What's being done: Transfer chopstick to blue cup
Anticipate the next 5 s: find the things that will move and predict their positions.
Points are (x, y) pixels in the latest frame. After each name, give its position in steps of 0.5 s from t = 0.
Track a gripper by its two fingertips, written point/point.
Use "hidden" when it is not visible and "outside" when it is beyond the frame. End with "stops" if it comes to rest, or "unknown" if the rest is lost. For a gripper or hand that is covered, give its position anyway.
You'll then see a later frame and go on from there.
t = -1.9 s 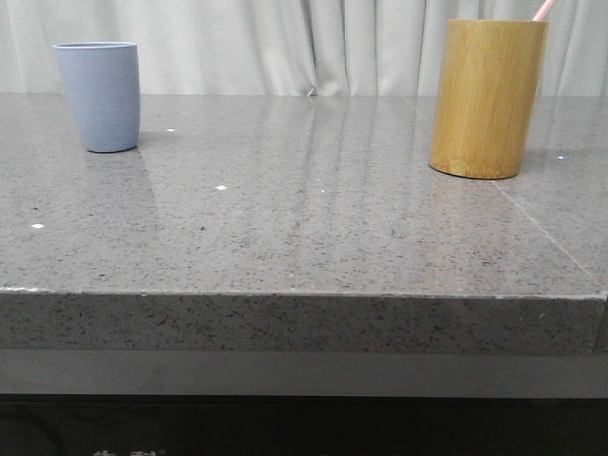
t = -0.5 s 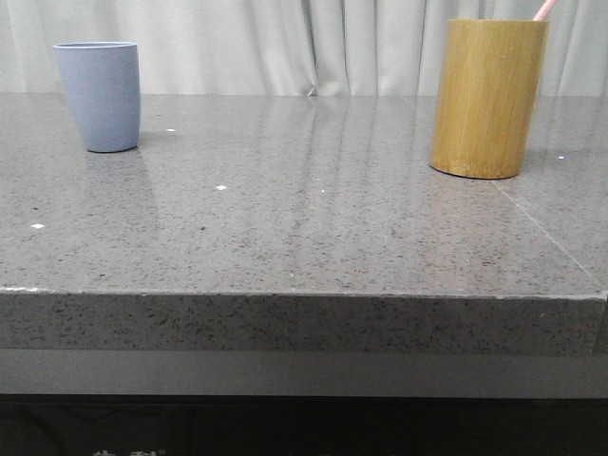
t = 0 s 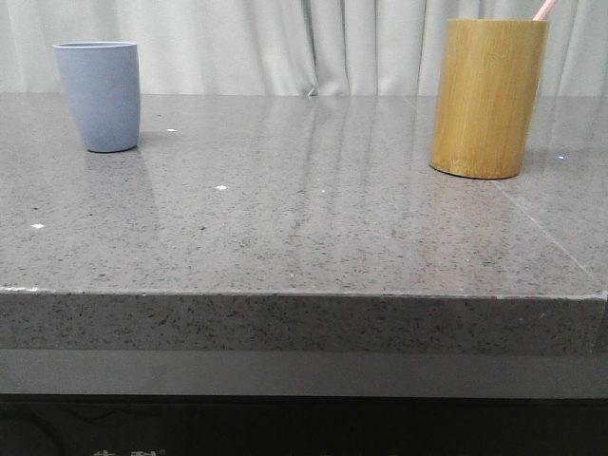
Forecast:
blue cup: (101, 96) (101, 96) (101, 96) (101, 96) (101, 96) (101, 96) (104, 95) (146, 87) (240, 80) (315, 80) (315, 110)
black gripper: outside outside outside outside (16, 15)/(81, 20) (43, 51)/(79, 51) (57, 64)/(75, 62) (99, 54)/(113, 52) (194, 44)/(207, 42) (269, 43)/(284, 41) (272, 77)/(287, 75)

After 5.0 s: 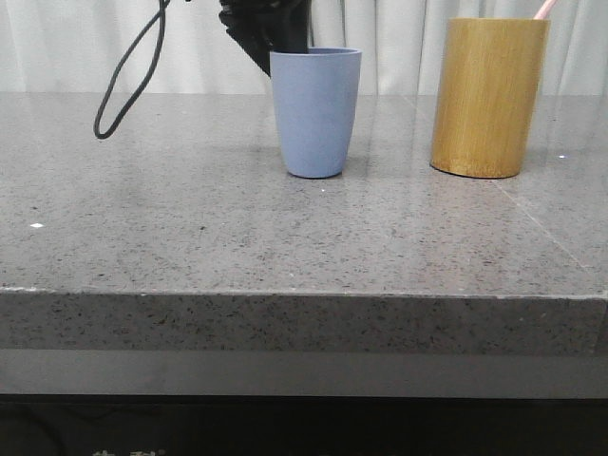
pink chopstick: (512, 61) (512, 61) (512, 61) (512, 61) (512, 61) (518, 53) (501, 4) hidden (307, 17) (316, 44) (344, 61)
black gripper: (272, 77)/(287, 75) (265, 55)/(312, 55) outside outside outside outside outside outside outside outside outside

